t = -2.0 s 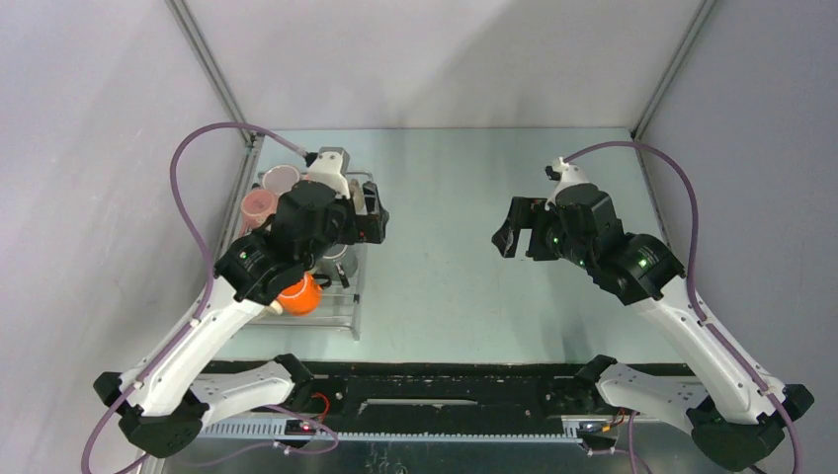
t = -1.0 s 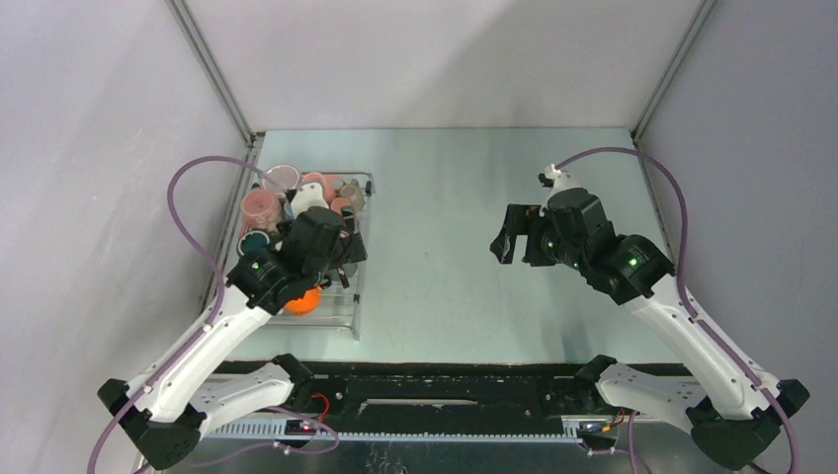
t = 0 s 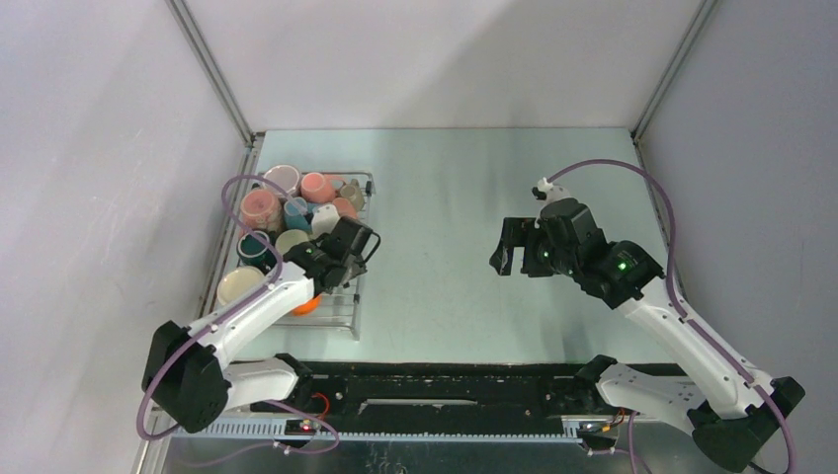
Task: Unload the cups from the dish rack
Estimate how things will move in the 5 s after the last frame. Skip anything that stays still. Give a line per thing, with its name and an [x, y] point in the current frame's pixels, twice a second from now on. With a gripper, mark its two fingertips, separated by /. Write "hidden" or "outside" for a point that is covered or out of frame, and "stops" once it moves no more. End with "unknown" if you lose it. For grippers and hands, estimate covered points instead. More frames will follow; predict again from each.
dark grey mug: [338, 263] [338, 263] [338, 263] [338, 265] [353, 244] [372, 215] [408, 197] [433, 181] [445, 185] [453, 189] [478, 195]
robot's left gripper: [332, 271]/[353, 263] [337, 276]/[349, 271] [341, 274]/[345, 273] [337, 274]/[340, 273] [334, 260]/[338, 259] [364, 237]/[368, 236] [407, 222]/[410, 221] [434, 207]/[437, 206] [448, 213]/[450, 212] [451, 218]/[459, 208] [423, 235]/[445, 228]
robot's right gripper: [493, 260]/[531, 259] [493, 262]/[530, 260] [492, 262]/[529, 260] [490, 262]/[527, 261] [482, 255]/[519, 255] [468, 223]/[495, 229] [455, 197]/[467, 208] [451, 183]/[456, 194] [452, 176]/[452, 183] [449, 180]/[449, 180] [469, 191]/[470, 191]

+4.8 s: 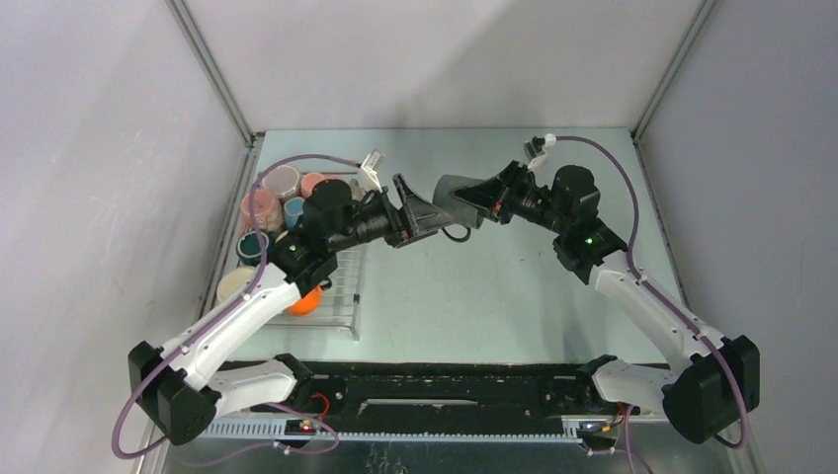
dark grey mug: [460, 202] [516, 182] [546, 179] [563, 185] [569, 187] [570, 186] [571, 186] hidden hidden hidden [571, 186]
robot's left gripper: [437, 229]/[455, 218] [403, 240]/[432, 239] [384, 249]/[415, 253] [373, 256]/[405, 261] [372, 257]/[405, 262] [372, 256]/[405, 261] [372, 251]/[406, 255] [360, 240]/[396, 239] [338, 232]/[376, 223] [318, 240]/[356, 225] [302, 253]/[339, 234]
robot's right gripper: [456, 192]/[456, 193] [507, 169]/[508, 169] [544, 167]/[546, 168] [560, 182]/[562, 183] [557, 185]/[562, 187] [547, 174]/[574, 181] [552, 153]/[586, 165] [512, 173]/[550, 181] [475, 195]/[514, 198] [467, 215]/[506, 215] [464, 223]/[501, 223]

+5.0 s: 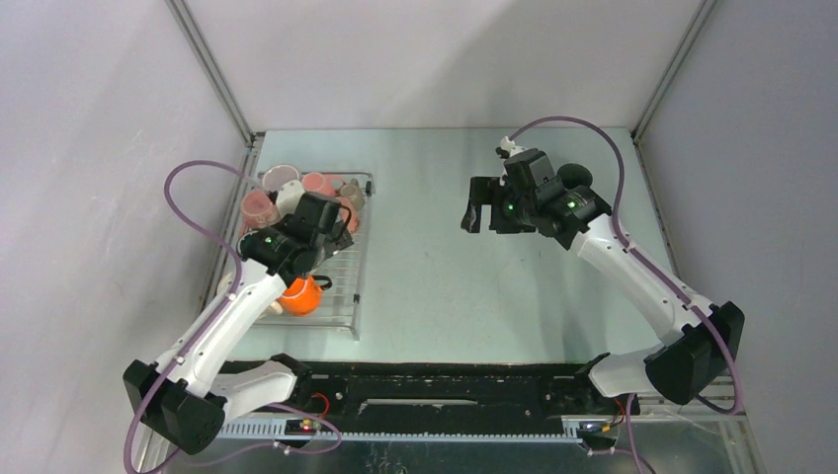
robot's left gripper: [301, 255]/[338, 236] [300, 291]/[325, 260] [312, 296]/[330, 263] [322, 290]/[334, 258] [324, 287]/[333, 256] [324, 286]/[331, 260] [324, 287]/[330, 264] [326, 283]/[329, 273] [332, 287]/[335, 278] [321, 292]/[329, 267] [322, 283]/[327, 267]
robot's right gripper: [464, 224]/[500, 224] [457, 229]/[493, 227] [454, 230]/[489, 228] [452, 235]/[487, 231] [451, 247]/[486, 242] [453, 253]/[487, 248] [452, 257]/[487, 251] [450, 261]/[485, 255] [451, 265]/[485, 259] stops

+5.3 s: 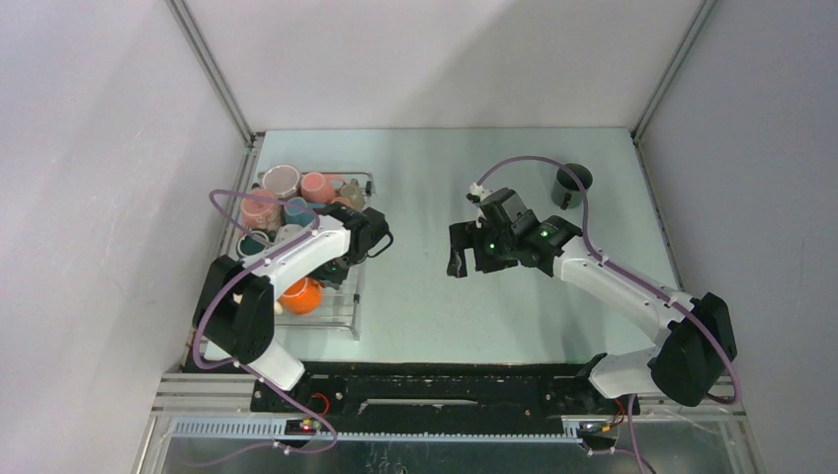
orange mug: [300, 293] [304, 292] [311, 291] [309, 292] [305, 292] [302, 292] [302, 292] [309, 290] [314, 290] [317, 292] [309, 285]
robot's left gripper: [322, 282]/[327, 268] [329, 277]/[331, 273] [340, 275]/[340, 275] [334, 293]/[341, 277] [325, 296]/[333, 275] [323, 300]/[331, 273] [325, 289]/[329, 269] [335, 282]/[336, 278] [353, 280]/[354, 277] [347, 291]/[349, 288] [339, 302]/[345, 295]
robot's right gripper: [449, 272]/[483, 265] [448, 274]/[481, 266] [449, 274]/[482, 266] [444, 277]/[477, 268] [444, 278]/[477, 269] [443, 282]/[476, 272] [442, 283]/[475, 272] [442, 283]/[475, 272] [438, 280]/[471, 269] [430, 280]/[463, 269] [424, 282]/[455, 271]

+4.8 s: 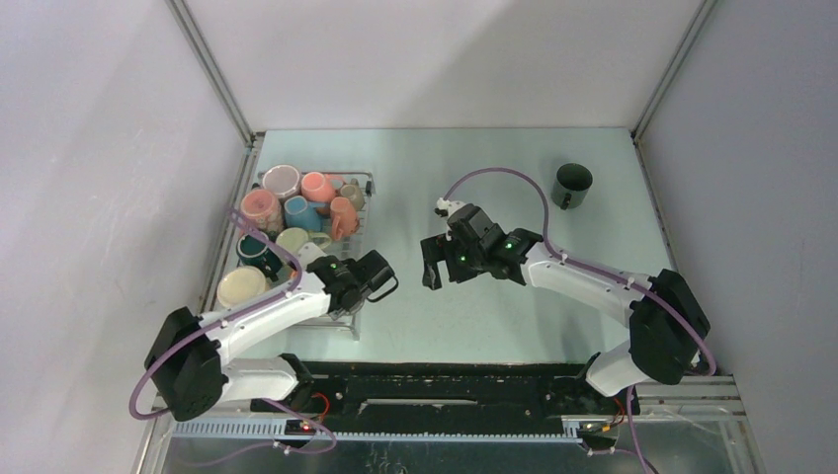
orange mug: [309, 285] hidden [312, 295] [313, 295] [313, 293] [314, 288] hidden hidden [389, 196] [414, 187] [438, 177]
robot's left gripper: [341, 297]/[344, 294] [331, 312]/[342, 294] [330, 311]/[339, 290] [339, 302]/[340, 298] [336, 301]/[337, 299] [333, 292]/[334, 290] [332, 276]/[334, 275] [360, 249]/[362, 247] [404, 227]/[405, 226] [435, 214]/[437, 213] [453, 207]/[454, 206]
robot's right gripper: [425, 282]/[457, 271] [424, 282]/[455, 271] [425, 283]/[456, 272] [425, 284]/[457, 272] [425, 283]/[457, 272] [428, 270]/[458, 263] [422, 256]/[450, 256] [420, 231]/[442, 239] [428, 198]/[442, 210] [434, 182]/[439, 192] [439, 180]/[441, 183]

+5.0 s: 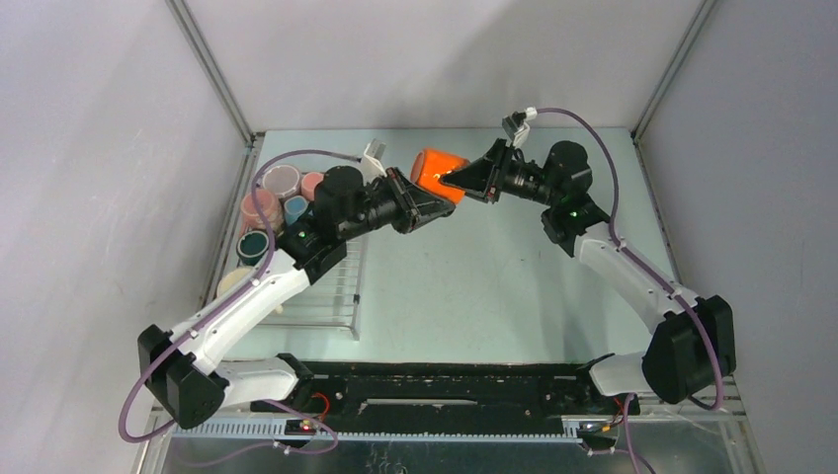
orange mug: [440, 177] [449, 190] [496, 178] [522, 172] [531, 171] [530, 180] [528, 185] [528, 186] [528, 186] hidden hidden
robot's left gripper: [453, 207]/[454, 206] [444, 229]/[462, 212] [413, 243]/[442, 238] [380, 242]/[416, 244] [368, 235]/[405, 238] [362, 231]/[399, 235] [362, 231]/[399, 236] [361, 231]/[398, 235] [348, 236]/[386, 234] [295, 279]/[329, 255] [271, 304]/[290, 277]
robot's right gripper: [440, 180]/[441, 182] [441, 187]/[441, 188] [483, 171]/[484, 171] [511, 176]/[512, 176] [519, 170]/[520, 170] [517, 186]/[518, 186] [515, 185]/[522, 185] [504, 173]/[531, 174] [497, 175]/[536, 178] [475, 218]/[511, 219] [461, 224]/[493, 222]

